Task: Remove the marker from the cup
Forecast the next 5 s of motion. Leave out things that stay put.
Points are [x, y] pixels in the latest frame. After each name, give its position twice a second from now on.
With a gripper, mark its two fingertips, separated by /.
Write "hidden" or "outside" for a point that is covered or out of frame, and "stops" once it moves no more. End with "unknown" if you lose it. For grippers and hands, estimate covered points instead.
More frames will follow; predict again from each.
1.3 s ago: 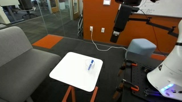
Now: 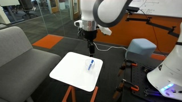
gripper: [89, 48]/[91, 56] [84, 53]/[86, 58] [87, 56]/[87, 58] [89, 58]/[89, 60] [90, 61]/[91, 64] [88, 60]/[89, 64] [90, 62]/[91, 64] [91, 64]/[92, 67] [91, 63]/[92, 64] [91, 59]/[91, 59] [91, 58]/[92, 61]

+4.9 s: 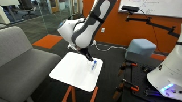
blue marker: [94, 65] [94, 65] [94, 65] [94, 65] [94, 65] [93, 64] [92, 56] [84, 55] [77, 57] [73, 60] [75, 64]
gripper: [90, 58]/[92, 61] [92, 61]/[93, 63] [92, 62]/[93, 64] [93, 63]/[93, 66] [94, 63]/[95, 65] [93, 62]/[93, 63] [94, 54]/[94, 55] [84, 50]/[84, 51] [76, 60]/[75, 61] [74, 59]/[73, 60] [78, 61]/[75, 65]

